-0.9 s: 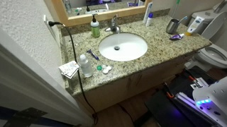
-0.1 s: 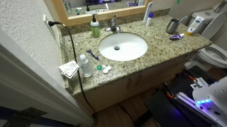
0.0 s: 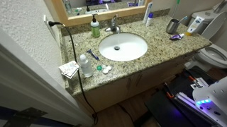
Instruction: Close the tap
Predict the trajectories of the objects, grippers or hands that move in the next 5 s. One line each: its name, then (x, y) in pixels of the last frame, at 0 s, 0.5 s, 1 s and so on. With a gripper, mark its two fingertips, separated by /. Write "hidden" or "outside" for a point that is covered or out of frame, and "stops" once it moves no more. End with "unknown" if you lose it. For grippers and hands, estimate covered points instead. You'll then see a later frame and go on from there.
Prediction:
gripper: outside outside/(144, 0) outside/(144, 0) (141, 17)/(127, 17) (139, 17)/(127, 18) (130, 18)/(119, 17) (127, 19)/(117, 18) (125, 20)/(115, 20) (124, 16)/(114, 15) (122, 18)/(112, 17) (120, 17)/(114, 17)

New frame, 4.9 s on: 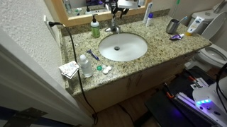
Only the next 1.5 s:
gripper: (120, 18)/(114, 17) (118, 17)/(115, 17) (119, 23)/(116, 23) (121, 26)/(117, 26)

